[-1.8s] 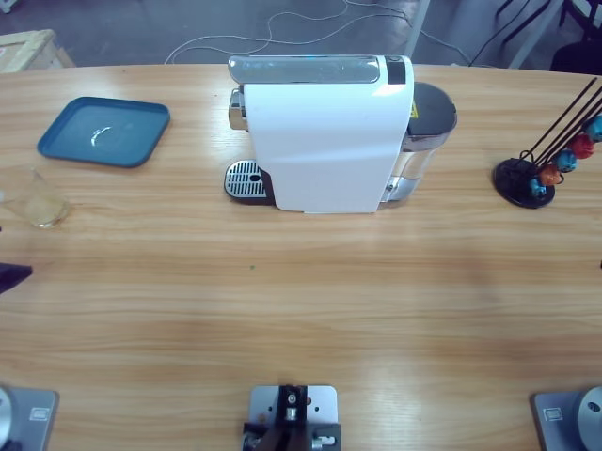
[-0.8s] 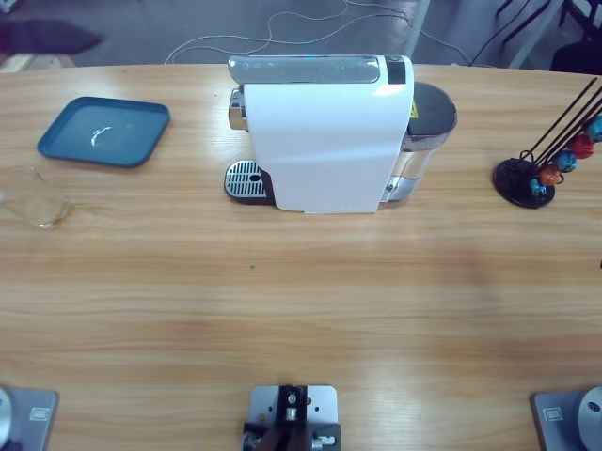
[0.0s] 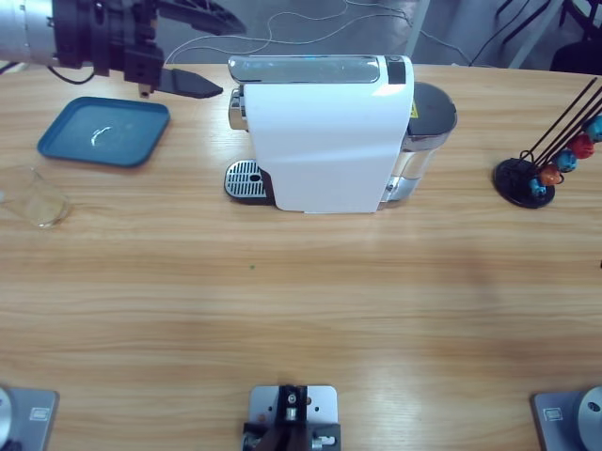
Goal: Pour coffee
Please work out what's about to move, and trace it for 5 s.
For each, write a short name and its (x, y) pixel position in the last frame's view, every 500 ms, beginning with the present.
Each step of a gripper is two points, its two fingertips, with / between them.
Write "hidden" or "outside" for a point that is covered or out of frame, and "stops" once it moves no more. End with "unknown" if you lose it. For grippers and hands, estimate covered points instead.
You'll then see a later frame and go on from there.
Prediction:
silver coffee machine lid: (304, 70) (304, 70) (305, 68) (312, 64) (344, 45) (375, 26) stops
left gripper: (224, 90)/(246, 30) (232, 80)/(245, 46) (234, 75)/(241, 54) (225, 77)/(226, 65) (175, 107)/(164, 88) (124, 137)/(102, 111) (114, 159)/(77, 116) (104, 180)/(53, 120) (101, 189)/(44, 122) stops
right gripper: (600, 264)/(600, 221) (600, 264)/(600, 221) (600, 264)/(600, 221) (600, 264)/(600, 221) outside outside outside (578, 129)/(600, 101) (579, 132)/(600, 107) (584, 134)/(600, 112) (587, 134)/(600, 115)

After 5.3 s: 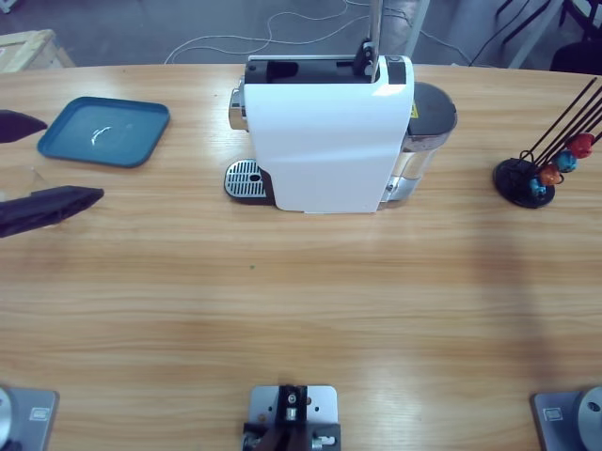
blue coffee capsule: hidden (552, 27) (288, 10) (265, 38) (260, 37) (268, 56) (273, 60) (277, 63) (281, 66) hidden hidden
left gripper: (104, 192)/(48, 126) (108, 196)/(53, 132) (111, 204)/(55, 144) (113, 217)/(59, 159) (115, 219)/(60, 162) stops
right gripper: outside (543, 52)/(563, 13) (298, 20)/(303, 6) (273, 65)/(279, 26) (271, 59)/(274, 24) (277, 77)/(280, 41) (271, 65)/(276, 33) (265, 54)/(272, 25) (262, 49)/(270, 20) (268, 67)/(278, 27) (274, 85)/(285, 34)

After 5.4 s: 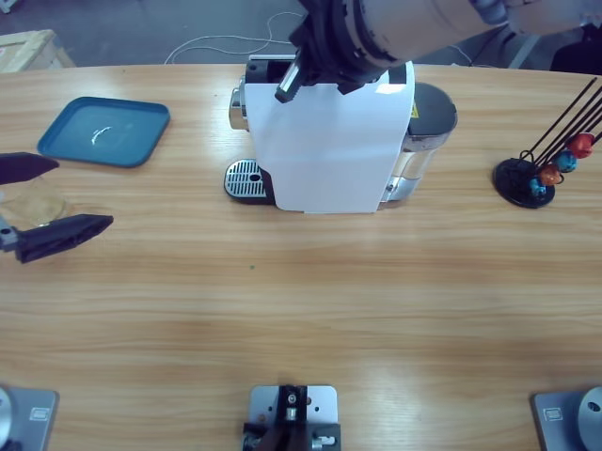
silver coffee machine lid: hidden (381, 26) (378, 26) (362, 35) (337, 49) (313, 64) (303, 70) stops
left gripper: (114, 218)/(59, 164) (114, 217)/(59, 162) (109, 207)/(54, 151) (106, 200)/(50, 145) (105, 201)/(49, 146) (104, 201)/(48, 147) (74, 198)/(34, 153) (24, 193)/(10, 163) (18, 191)/(0, 171) (29, 191)/(0, 175) (43, 195)/(17, 185)
right gripper: (279, 100)/(291, 39) (378, 83)/(410, 31) outside outside outside (237, 64)/(211, 2) (299, 82)/(301, 28) (403, 111)/(451, 72) (445, 134)/(512, 99) (459, 148)/(526, 110) (460, 148)/(527, 110)

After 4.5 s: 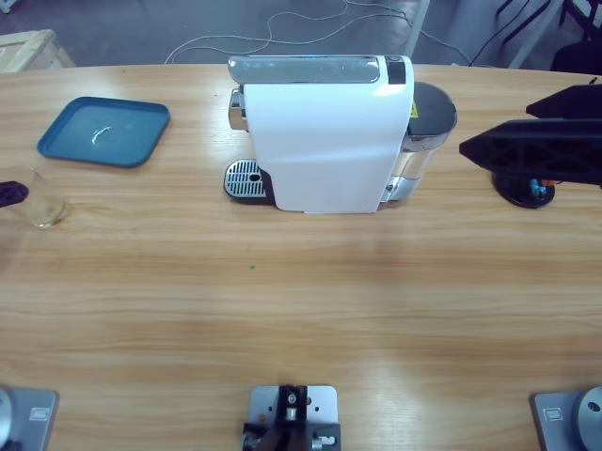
clear glass cup: (31, 196) (27, 196) (26, 185) (24, 174) (23, 165) (23, 165) (22, 165) (25, 161) (48, 141) (114, 139) (196, 148)
left gripper: (29, 191)/(0, 175) (43, 195)/(17, 185) (33, 181)/(11, 170) (22, 168)/(5, 155) (17, 157)/(0, 142) (33, 154)/(2, 141) (41, 152)/(12, 143) (47, 153)/(16, 143) (67, 138)/(29, 124) (134, 147)/(103, 112) (211, 166)/(198, 118)
right gripper: (459, 148)/(526, 110) (460, 148)/(527, 110) (458, 152)/(524, 113) (455, 156)/(522, 117) (448, 160)/(515, 120) (427, 166)/(497, 127) (431, 178)/(498, 138) (451, 176)/(517, 136) (517, 151)/(578, 118) outside outside

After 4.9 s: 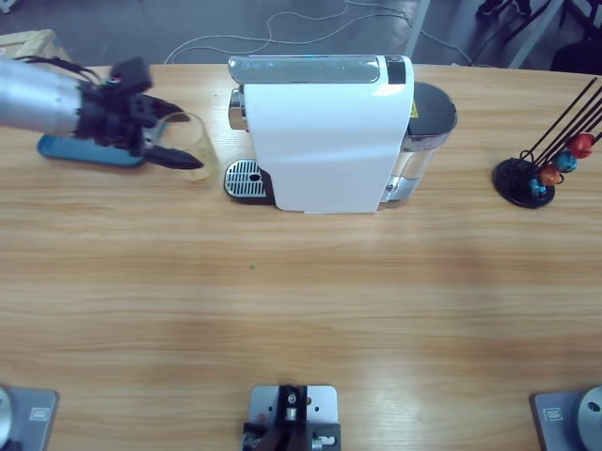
clear glass cup: (188, 148) (226, 152) (232, 155) stops
left gripper: (204, 165)/(190, 117) (241, 167)/(229, 121) (248, 172)/(240, 124) (238, 170)/(228, 121) (224, 167)/(211, 117) (193, 176)/(172, 127) (148, 201)/(113, 155) (148, 205)/(112, 162) (152, 208)/(117, 165) (156, 208)/(120, 165) (160, 208)/(123, 166)
right gripper: outside outside outside outside outside outside outside outside (395, 38)/(398, 31) (396, 46)/(398, 39) (396, 55)/(398, 49)

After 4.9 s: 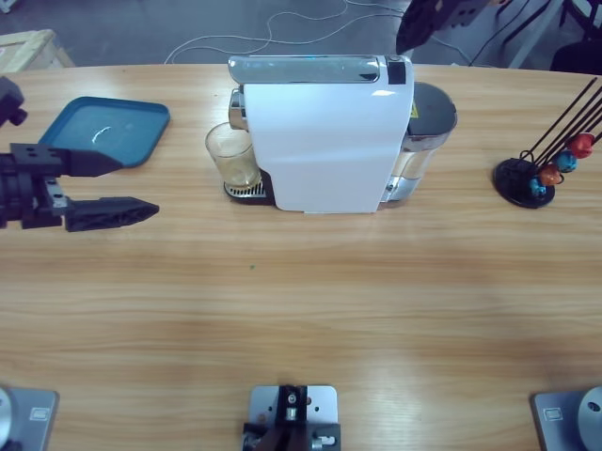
left gripper: (160, 208)/(123, 165) (160, 211)/(124, 168) (164, 210)/(129, 168) (165, 213)/(131, 170) (167, 214)/(132, 171) (156, 219)/(122, 172) (87, 247)/(59, 195) (90, 255)/(63, 204) (93, 263)/(67, 213) (95, 271)/(71, 221) (96, 277)/(74, 226)
right gripper: (397, 54)/(399, 48) (394, 59)/(396, 53) (394, 56)/(396, 50) (382, 37)/(384, 30) (375, 28)/(377, 21) (457, 36)/(463, 28) (583, 235)/(600, 197) (574, 238)/(600, 201) (566, 240)/(600, 204) (559, 243)/(600, 207) (559, 244)/(600, 209)

